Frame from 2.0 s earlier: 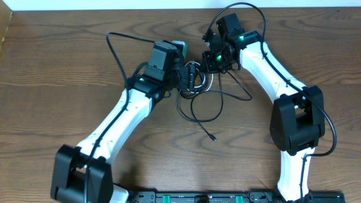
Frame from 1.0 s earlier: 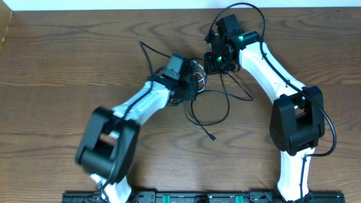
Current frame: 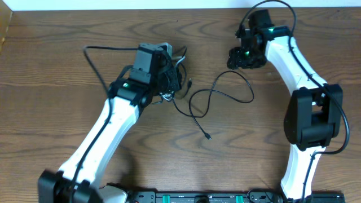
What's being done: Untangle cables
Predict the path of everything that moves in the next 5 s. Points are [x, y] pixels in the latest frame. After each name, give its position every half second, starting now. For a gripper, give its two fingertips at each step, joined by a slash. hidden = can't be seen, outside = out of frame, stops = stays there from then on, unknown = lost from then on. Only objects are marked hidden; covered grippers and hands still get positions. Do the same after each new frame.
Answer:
black cable: [202, 92] [203, 97] [203, 97] [203, 97] [203, 97] [203, 97] [205, 96] [217, 89] [221, 82] [213, 74] [189, 96]
white cable: [173, 77] [179, 99] [179, 99] [180, 99] [180, 99] [182, 99] [185, 100] [180, 96] [166, 88] [138, 73] [127, 96]
robot's left gripper: [179, 76]/[180, 76] [161, 78]/[174, 72] [158, 96]/[170, 91] [162, 106]/[172, 101] [164, 106]/[173, 102] [166, 106]/[174, 102] [170, 105]/[171, 105] [165, 107]/[166, 106] [144, 91]/[151, 85] [112, 91]/[124, 76] [93, 101]/[103, 85]
robot's right gripper: [228, 65]/[242, 64] [212, 65]/[229, 61] [184, 85]/[199, 78] [180, 79]/[199, 73] [172, 73]/[192, 66] [178, 79]/[187, 75] [197, 66]/[197, 66] [228, 37]/[228, 37] [248, 22]/[248, 22] [247, 20]/[247, 20] [290, 11]/[290, 11]

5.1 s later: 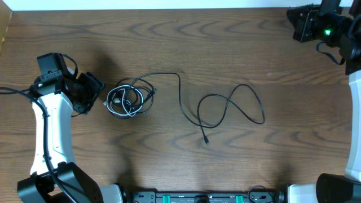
black cable: [183, 101] [183, 101] [183, 101] [183, 101] [183, 100] [186, 98] [201, 100] [208, 97] [205, 98] [210, 98] [228, 95]
white cable: [124, 101] [124, 101] [124, 101] [128, 100] [130, 99] [135, 94] [166, 96] [182, 83] [178, 89] [188, 81] [206, 69]
robot's left gripper: [94, 101]/[105, 85] [105, 109]/[115, 98] [107, 110]/[117, 100] [117, 114]/[126, 106] [118, 114]/[126, 108] [136, 98]/[136, 98] [166, 84]/[166, 83] [182, 64]/[182, 64] [184, 50]/[184, 49] [182, 42]/[182, 42] [162, 35]/[162, 35]
robot's right gripper: [284, 14]/[284, 14] [225, 38]/[228, 37] [178, 71]/[181, 69] [164, 82]/[167, 80] [165, 84]/[167, 82] [169, 84]/[174, 80] [191, 72]/[200, 70] [192, 70]/[203, 68] [180, 81]/[191, 79] [201, 83]/[202, 83] [226, 79]/[235, 77]

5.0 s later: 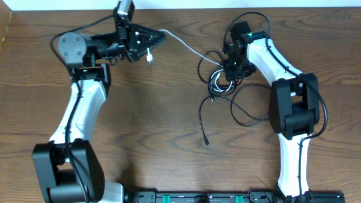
black cable: [228, 95] [227, 97] [227, 98] [227, 98] [227, 98] [226, 95] [226, 92] [226, 92] [226, 92] [226, 92] [225, 87]
white cable: [206, 69] [202, 72] [199, 74] [199, 75] [198, 75] [194, 74] [192, 74] [194, 75] [199, 76] [199, 77] [196, 67]
robot's left gripper: [162, 35]/[162, 35] [156, 35]/[156, 35] [156, 36]/[156, 35] [156, 37]/[156, 36] [156, 37]/[156, 36] [158, 44]/[158, 43] [161, 54]/[158, 47] [162, 66]/[161, 53] [150, 91]/[159, 75] [144, 108]/[158, 92] [144, 109]/[158, 94]
robot's right gripper: [226, 79]/[235, 77] [219, 61]/[234, 56] [202, 70]/[209, 70] [202, 73]/[208, 75] [207, 77]/[207, 77] [204, 67]/[204, 67] [203, 56]/[203, 56] [202, 67]/[212, 67] [199, 68]/[209, 69] [190, 70]/[194, 70] [195, 62]/[195, 62]

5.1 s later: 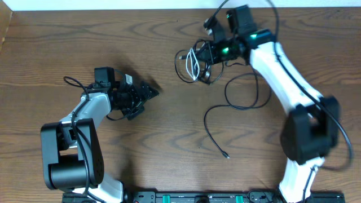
black cable: [225, 86] [227, 92] [214, 104] [214, 104] [214, 104] [210, 105] [205, 106] stops
white cable: [196, 64] [204, 64] [192, 87] [192, 87] [192, 87] [188, 90] [182, 93] [182, 95] [182, 97] [182, 100] [181, 101]
robot's left gripper: [144, 109]/[158, 94] [144, 109]/[158, 94] [144, 110]/[158, 95] [143, 99]/[156, 88] [167, 98]/[186, 96] [162, 97]/[183, 97] [169, 103]/[189, 103] [174, 104]/[192, 99] [176, 108]/[187, 101] [176, 116]/[192, 104] [175, 120]/[185, 108]
robot's right gripper: [196, 56]/[196, 56] [203, 50]/[203, 50] [199, 53]/[199, 53] [219, 70]/[226, 68] [216, 93]/[225, 92] [205, 94]/[207, 94] [192, 96]/[199, 96] [196, 93]/[203, 93] [194, 94]/[200, 94] stops

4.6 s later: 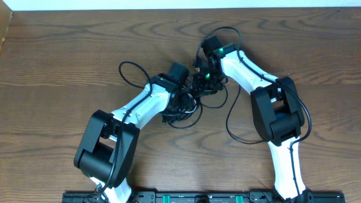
black cable: [205, 108] [205, 109] [205, 109] [205, 109] [205, 109] [204, 109] [204, 109] [204, 107] [205, 103] [206, 100] [206, 100]
white cable: [182, 100] [181, 101] [181, 101] [181, 101] [181, 101] [181, 101] [181, 101] [181, 98] [182, 93] [183, 90] [183, 90]
robot's left gripper: [178, 118]/[188, 108] [171, 118]/[183, 101] [168, 111]/[176, 96] [171, 125]/[181, 110] [179, 131]/[189, 118] [177, 127]/[185, 115] [175, 129]/[184, 117] [175, 128]/[185, 117] [171, 119]/[179, 106] [175, 114]/[181, 102] [178, 110]/[181, 103]
robot's right gripper: [192, 96]/[198, 96] [192, 96]/[198, 96] [192, 95]/[198, 95] [192, 95]/[198, 95] [191, 96]/[196, 96] [189, 96]/[195, 96] [192, 97]/[193, 97] [192, 93]/[192, 93] [197, 88]/[199, 89] stops

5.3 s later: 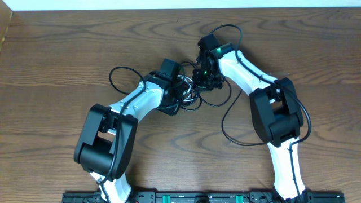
black cable: [206, 99] [209, 98] [212, 97] [213, 93] [203, 84] [199, 84] [198, 87] [197, 90] stops
white cable: [183, 89] [182, 86] [181, 83] [185, 83] [195, 85] [200, 82] [215, 80] [230, 78] [228, 79] [226, 80] [227, 84]
robot's left gripper: [179, 105]/[179, 105] [172, 88]/[172, 87] [161, 76]/[161, 75] [161, 47]/[161, 46] [124, 38]/[124, 38] [125, 43]/[124, 42] [157, 74]/[157, 73] [155, 85]/[156, 84] [146, 88]/[146, 88] [145, 94]/[146, 94] [146, 96]/[146, 96]
robot's right gripper: [197, 91]/[197, 91] [199, 91]/[199, 91] [201, 88]/[203, 88] [204, 87]/[207, 87] [215, 81]/[222, 82] [212, 80]/[225, 81] [217, 70]/[234, 67] [241, 76]/[268, 75] [276, 77]/[306, 76] [229, 61]/[250, 58] [202, 83]/[217, 76]

